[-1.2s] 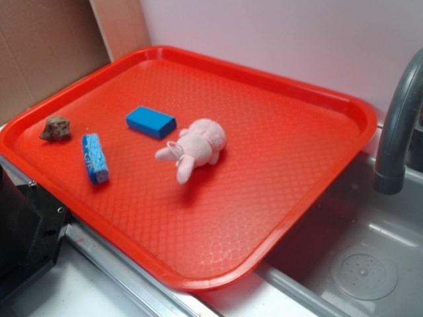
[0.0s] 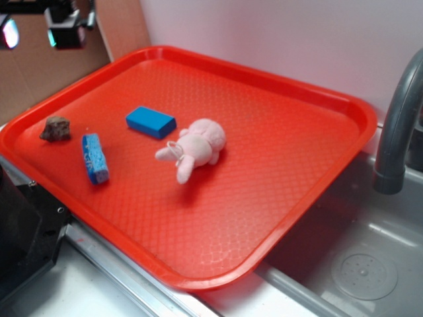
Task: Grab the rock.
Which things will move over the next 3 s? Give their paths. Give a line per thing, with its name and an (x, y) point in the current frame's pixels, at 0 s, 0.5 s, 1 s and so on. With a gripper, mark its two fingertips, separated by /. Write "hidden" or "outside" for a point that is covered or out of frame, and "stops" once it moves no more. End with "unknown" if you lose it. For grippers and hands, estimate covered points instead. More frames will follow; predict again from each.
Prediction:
brown rock: (56, 129) (56, 129) (56, 129) (62, 128) (62, 117) (59, 52) (62, 0)
robot's right gripper: (17, 46)/(69, 44) outside/(41, 68) (13, 117)/(58, 99) (49, 134)/(93, 123) (57, 129)/(90, 123) (54, 60)/(89, 61) outside

